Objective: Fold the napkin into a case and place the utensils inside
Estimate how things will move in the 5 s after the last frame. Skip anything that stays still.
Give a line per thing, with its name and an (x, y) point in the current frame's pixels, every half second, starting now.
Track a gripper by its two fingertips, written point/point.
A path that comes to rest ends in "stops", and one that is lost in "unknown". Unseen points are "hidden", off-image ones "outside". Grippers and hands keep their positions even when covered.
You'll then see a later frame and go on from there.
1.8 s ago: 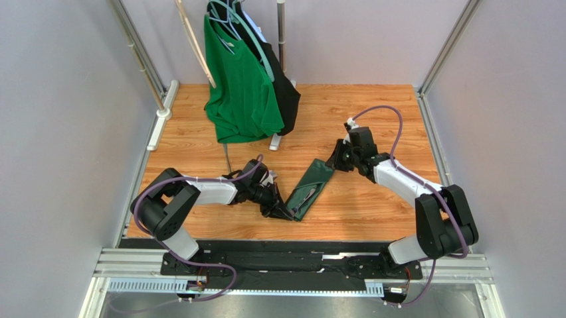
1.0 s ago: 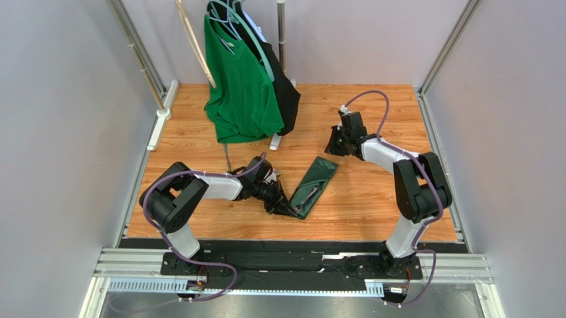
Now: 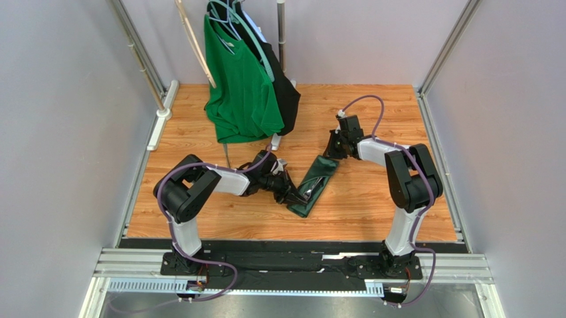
silver knife: (229, 165) (229, 165) (229, 165) (229, 165) (229, 165) (227, 166) (239, 177) (249, 184) (252, 183) (272, 203) (278, 218)
robot's left gripper: (306, 202)/(306, 202) (310, 199)/(310, 199) (308, 201)/(314, 194) (284, 195)/(300, 190) (224, 166)/(235, 164) (226, 170)/(228, 170) (237, 176)/(237, 176) (250, 188)/(250, 188) (243, 188)/(255, 180) (230, 178)/(245, 179) (249, 200)/(254, 203)
robot's right gripper: (324, 156)/(324, 156) (323, 156)/(323, 156) (323, 156)/(323, 156) (323, 156)/(323, 156) (328, 163)/(328, 163) (332, 160)/(332, 160) (285, 186)/(293, 184) (248, 195)/(256, 194) (256, 197)/(256, 197) (285, 227)/(285, 227) (295, 243)/(295, 243)

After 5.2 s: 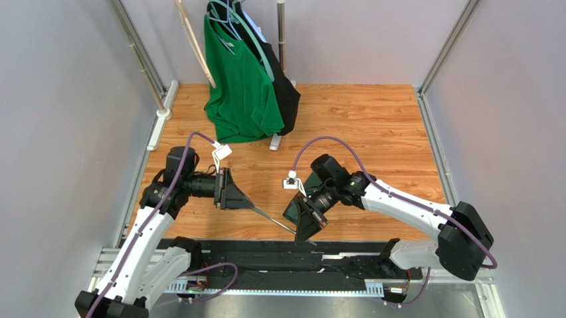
silver knife: (280, 224) (280, 224) (278, 202) (273, 179) (270, 171) (280, 171) (291, 176) (293, 177) (294, 177) (295, 185) (299, 199)
robot's left gripper: (253, 204)/(254, 206) (255, 208)/(255, 208) (254, 197)/(254, 197) (245, 176)/(245, 176) (249, 179)/(249, 179) (253, 188)/(258, 187) (273, 196)/(276, 195) (277, 197)/(280, 196) (275, 196)/(279, 195) (282, 201)/(282, 201) (283, 214)/(283, 214)
robot's right gripper: (295, 243)/(295, 243) (296, 245)/(296, 245) (299, 198)/(311, 196) (281, 177)/(293, 187) (271, 167)/(272, 168) (285, 166)/(285, 166) (290, 175)/(290, 175) (291, 177)/(291, 177) (292, 176)/(292, 176) (297, 178)/(301, 182) (332, 177)/(348, 183)

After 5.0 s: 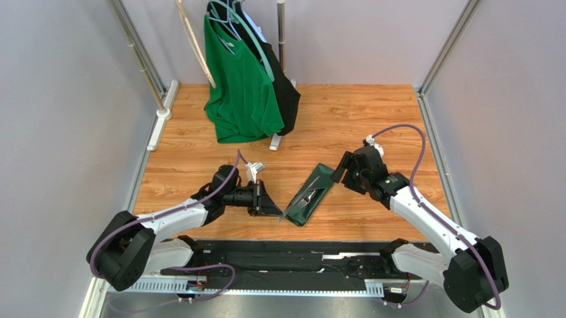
silver knife: (299, 199) (299, 210) (300, 212) (303, 209) (306, 204) (309, 200) (313, 195) stops
robot's left gripper: (283, 214)/(283, 214) (283, 224)/(283, 224) (285, 226)/(285, 226) (288, 222)/(288, 222) (294, 215)/(294, 215) (297, 211)/(297, 211) (302, 208)/(302, 208) (305, 209)/(305, 209) (294, 209)/(308, 207) (283, 189)/(298, 195) (254, 180)/(263, 193)
robot's right gripper: (332, 177)/(348, 183) (338, 160)/(338, 160) (335, 164)/(335, 164) (334, 166)/(334, 166) (333, 167)/(333, 167) (331, 167)/(331, 167) (331, 167)/(331, 167) (331, 167)/(331, 167) (332, 168)/(332, 168) (344, 159)/(359, 161) (333, 184)/(353, 185)

